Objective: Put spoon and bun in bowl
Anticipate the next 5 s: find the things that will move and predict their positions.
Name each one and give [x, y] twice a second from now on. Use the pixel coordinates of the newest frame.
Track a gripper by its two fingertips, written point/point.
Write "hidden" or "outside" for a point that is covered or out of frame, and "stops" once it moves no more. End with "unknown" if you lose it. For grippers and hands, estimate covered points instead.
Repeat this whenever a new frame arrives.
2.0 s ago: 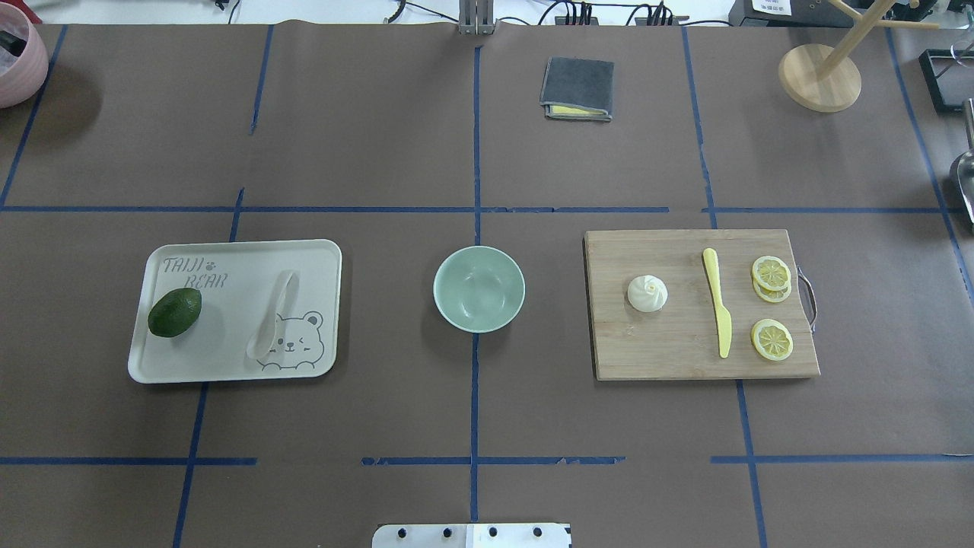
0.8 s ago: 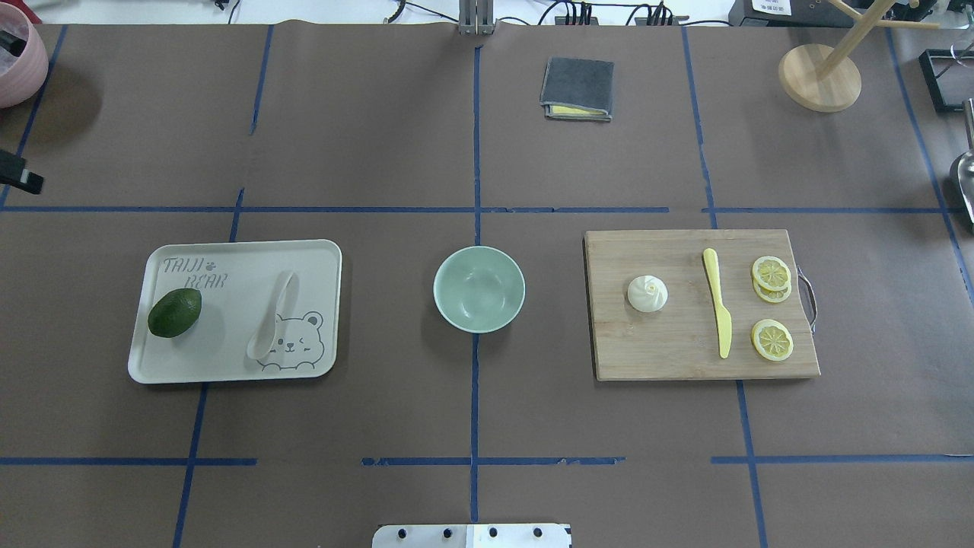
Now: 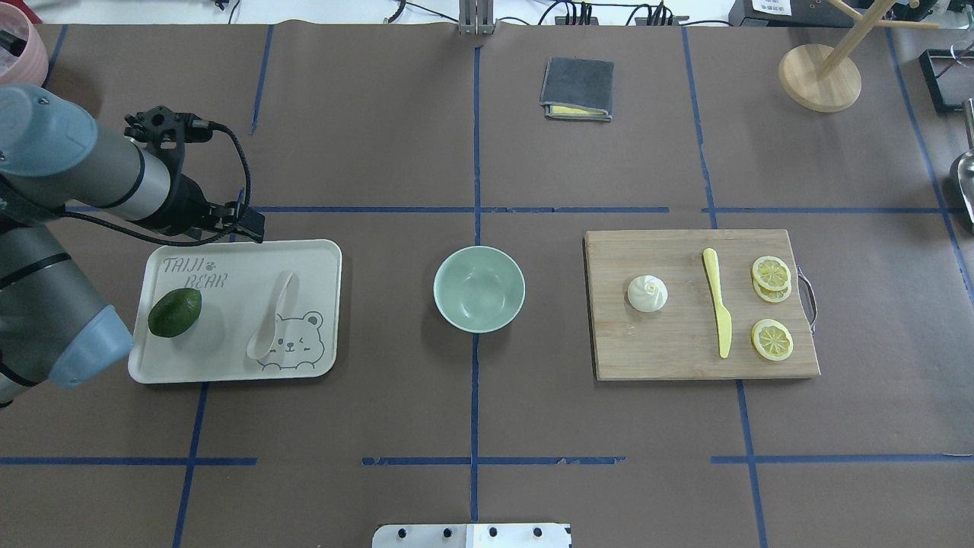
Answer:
white spoon: [271, 320] [271, 320] [271, 320] [271, 320] [271, 320] [271, 320] [271, 320] [271, 319] [272, 314] [292, 296] [346, 269]
robot's left gripper: [202, 233]/[259, 237] [238, 269]/[292, 277] [243, 279]/[295, 288] [248, 283]/[294, 290] [251, 288]/[297, 296] [256, 292]/[294, 299] [264, 299]/[289, 304] [271, 301]/[283, 304] [270, 299]/[280, 300] [283, 273]/[294, 273] [343, 241]/[354, 239]
robot's right gripper: outside outside outside [945, 125]/outside [906, 130]/[963, 139] [898, 126]/[956, 135] [898, 125]/[955, 134] [898, 125]/[955, 134] [841, 133]/[900, 142] [697, 204]/[755, 214] [641, 264]/[698, 269]

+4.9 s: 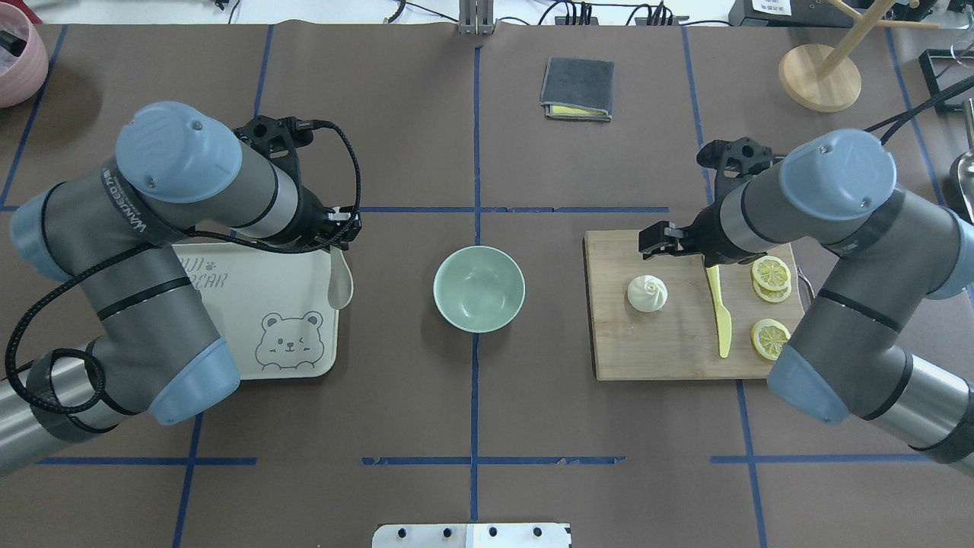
white spoon: [338, 271] [371, 261] [403, 252] [419, 255] [464, 252] [474, 261] [475, 273] stops
white bun: [647, 294] [647, 294] [647, 294] [647, 290] hidden hidden hidden hidden [555, 257] [510, 264] [477, 280]
robot's left gripper: [330, 247]/[341, 245] [371, 227]/[381, 224] [395, 222]/[405, 218] [409, 227]/[419, 224] [451, 227]/[460, 223] [468, 234]/[478, 230] [463, 260]/[472, 256] [454, 265]/[484, 253] [387, 247]/[444, 234] [313, 194]/[377, 193] [219, 116]/[289, 125]
robot's right gripper: [648, 252]/[705, 259] [632, 291]/[688, 294] [633, 301]/[682, 304] [640, 299]/[657, 300] [645, 276]/[654, 277] [653, 263]/[659, 264] [651, 257]/[657, 258] [647, 256]/[654, 257] [592, 260]/[599, 260] [498, 269]/[505, 270] [461, 274]/[475, 275]

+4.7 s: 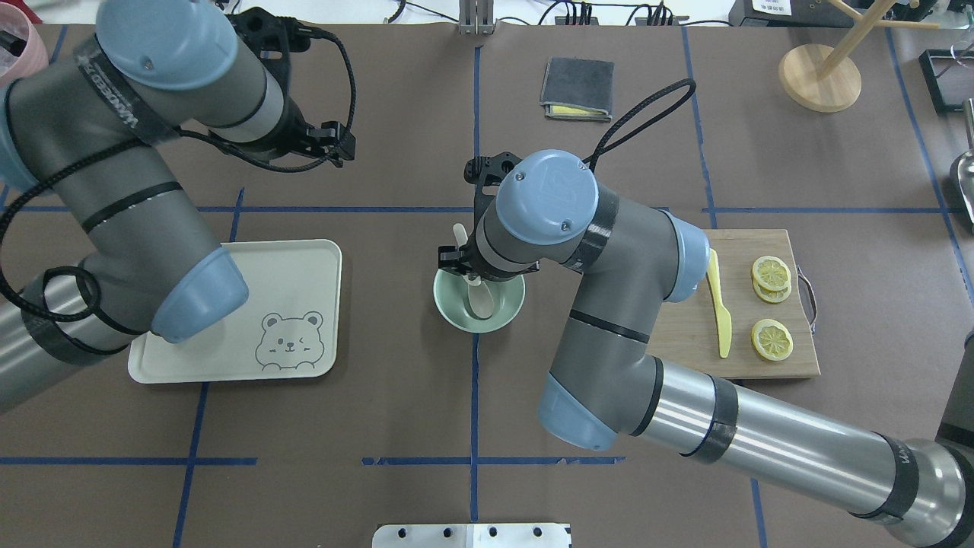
white bun: [475, 269] [479, 289] [482, 303] stops
robot's left gripper: [270, 156]/[337, 160] [169, 81]/[242, 95] [59, 36]/[136, 58] outside/[33, 79] outside outside outside outside outside outside outside
robot's right gripper: [473, 273]/[481, 273] [445, 273]/[483, 275] [445, 248]/[508, 255] [572, 183]/[637, 183] [757, 139]/[822, 128] [943, 150]/outside outside outside outside outside outside

